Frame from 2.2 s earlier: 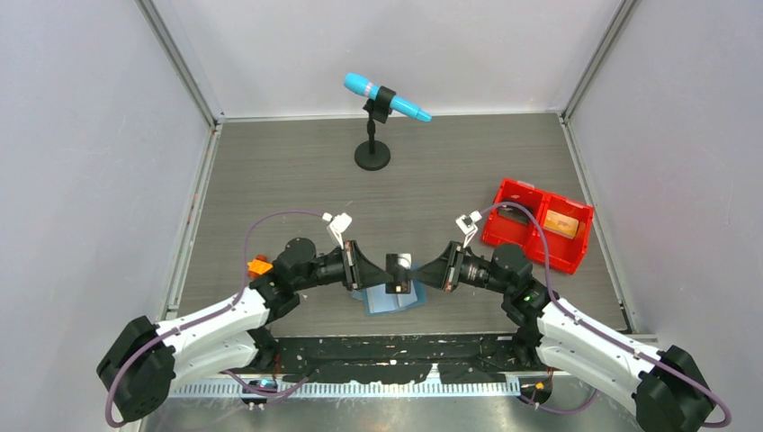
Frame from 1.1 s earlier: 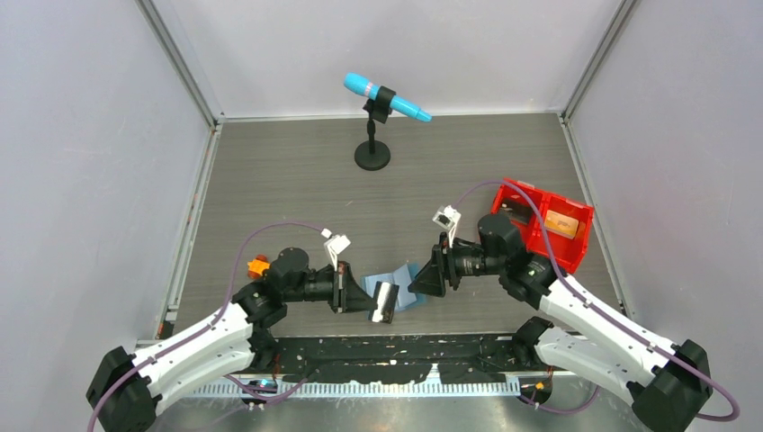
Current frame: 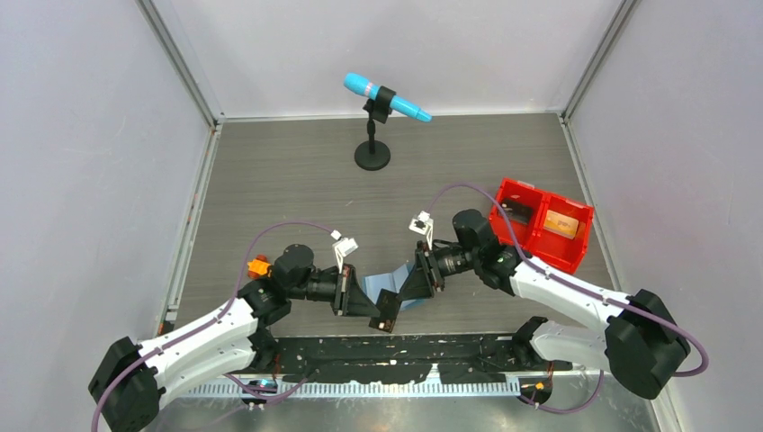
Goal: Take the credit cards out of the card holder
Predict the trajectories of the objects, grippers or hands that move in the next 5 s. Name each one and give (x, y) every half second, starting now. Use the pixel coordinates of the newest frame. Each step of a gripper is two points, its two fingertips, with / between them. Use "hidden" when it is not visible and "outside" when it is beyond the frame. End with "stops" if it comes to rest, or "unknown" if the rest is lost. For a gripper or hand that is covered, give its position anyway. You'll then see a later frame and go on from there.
black credit card: (385, 310) (384, 310) (384, 300) (412, 251) (485, 200) (514, 200) (514, 203) (513, 205) (514, 208) stops
robot's left gripper: (379, 312)/(379, 312) (377, 310)/(380, 312) (346, 280)/(369, 289) (313, 278)/(345, 284) (302, 277)/(335, 287) stops
robot's right gripper: (398, 298)/(400, 291) (398, 297)/(398, 297) (399, 288)/(399, 288) (427, 247)/(428, 247) (497, 201)/(498, 201) (524, 201)/(525, 201) (524, 207)/(525, 207) (524, 203)/(524, 203) (520, 200)/(523, 203) (532, 198)/(538, 204) (515, 192)/(523, 198)

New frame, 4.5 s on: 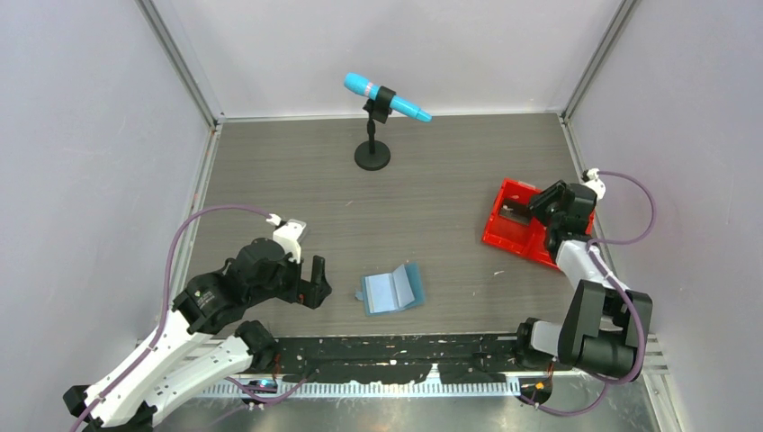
robot's left gripper: (298, 276)/(331, 288) (298, 275)/(332, 283) (309, 292)/(341, 291) (315, 294)/(343, 289) (330, 288)/(353, 283) (337, 289)/(358, 285) (341, 290)/(360, 287) (344, 292)/(364, 289) (346, 292)/(366, 290) (352, 294)/(358, 293) (352, 292)/(353, 291)
robot's right gripper: (532, 197)/(539, 204) (511, 193)/(519, 199) (447, 237)/(456, 238) (438, 252)/(447, 251) (430, 258)/(439, 257) (420, 264)/(429, 263) (390, 279)/(401, 276) (371, 288)/(388, 283) (373, 290)/(394, 282) (373, 292)/(397, 284) (373, 295)/(399, 287)

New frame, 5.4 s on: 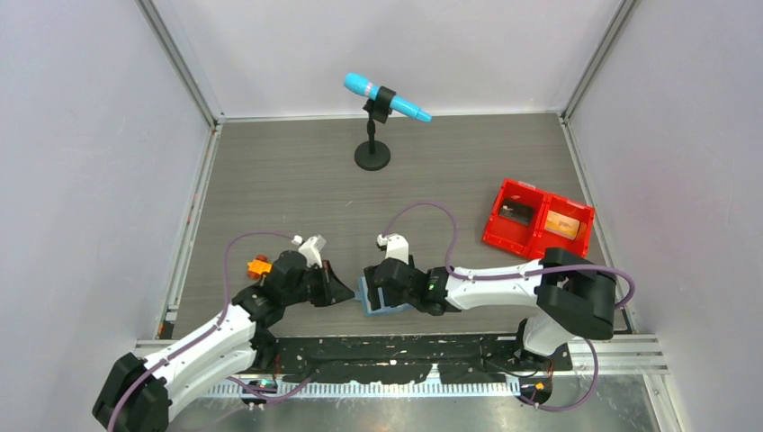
robot's left gripper: (351, 293)/(352, 293) (350, 293)/(351, 293) (349, 294)/(350, 294) (348, 294)/(349, 294) (348, 295)/(348, 295) (346, 296)/(347, 296) (340, 297)/(341, 296) (342, 291)/(342, 291) (340, 292)/(343, 292) (345, 277)/(354, 276) (364, 279)/(371, 277)
robot's right gripper: (369, 296)/(395, 288) (369, 296)/(394, 288) (374, 294)/(393, 287) (378, 289)/(397, 283) (381, 288)/(400, 282) (384, 285)/(407, 278) (397, 278)/(418, 272) (383, 283)/(398, 277) (393, 284)/(403, 281) stops

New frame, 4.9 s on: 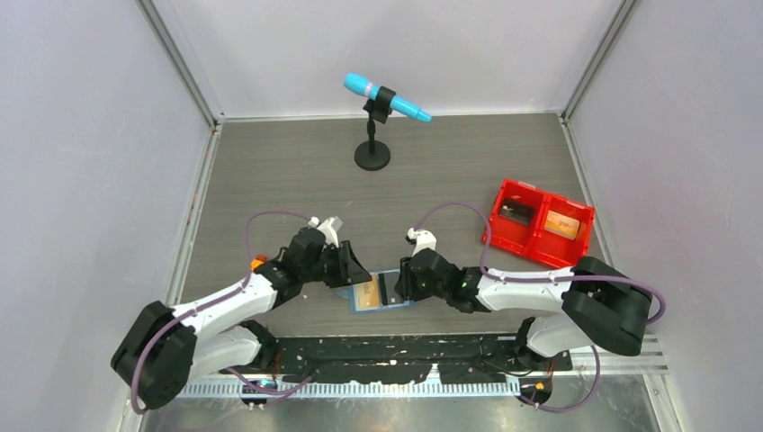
black credit card: (391, 288) (390, 288) (389, 289) (389, 289) (389, 289) (389, 289) (388, 289) (384, 289) (372, 290) (370, 294) (378, 302)
robot's left gripper: (362, 278)/(370, 276) (372, 280)/(380, 279) (376, 283)/(383, 281) (377, 283)/(384, 281) (378, 285)/(385, 283) (382, 285)/(382, 285) (381, 285)/(381, 284) (376, 283)/(376, 283) (364, 285)/(364, 285) (363, 289)/(363, 289) (373, 296)/(373, 296)

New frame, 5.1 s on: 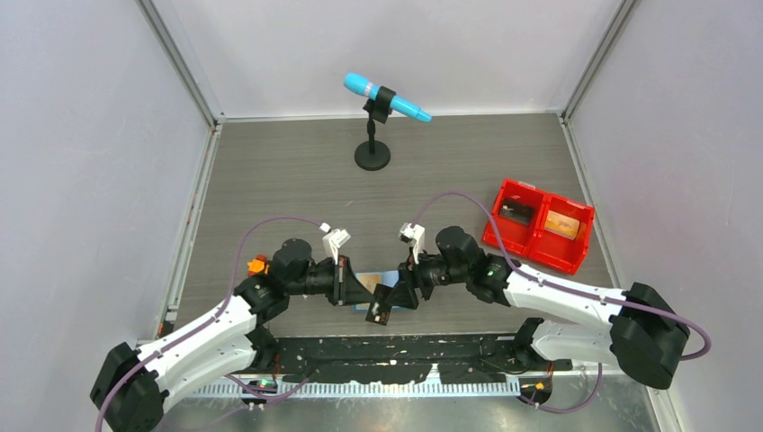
black credit card: (380, 304) (379, 305) (380, 295) (405, 257) (445, 223) (484, 205) (495, 208) (525, 200) (523, 198) (519, 199) (515, 202)
robot's left gripper: (373, 297)/(374, 297) (371, 298)/(371, 299) (346, 282)/(368, 287) (322, 276)/(352, 280) (311, 277)/(342, 282) (305, 273)/(337, 281) stops
robot's right gripper: (386, 302)/(394, 288) (387, 300)/(388, 300) (388, 291)/(388, 291) (409, 256)/(409, 256) (459, 214)/(459, 215) (489, 208)/(490, 208) (501, 208)/(502, 208) (528, 202)/(529, 202) (525, 196)/(526, 197) stops

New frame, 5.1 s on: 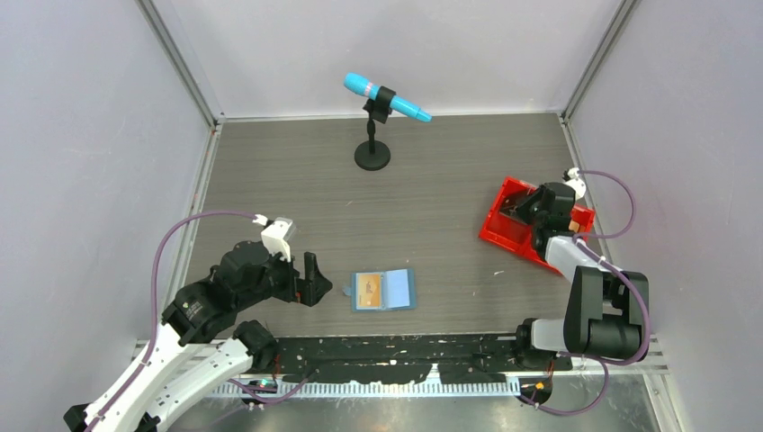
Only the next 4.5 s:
robot's left gripper: (300, 274)/(332, 283) (300, 274)/(332, 283) (300, 274)/(332, 283) (299, 273)/(331, 282) (300, 274)/(333, 279) (321, 285)/(351, 285) (340, 283)/(364, 283) (351, 291)/(357, 291) stops
robot's right gripper: (519, 200)/(520, 201) (518, 203)/(520, 206) (519, 204)/(524, 209) (527, 197)/(534, 203) (516, 189)/(525, 195) (436, 249)/(446, 250) (402, 281)/(410, 280) (384, 289)/(389, 288) stops

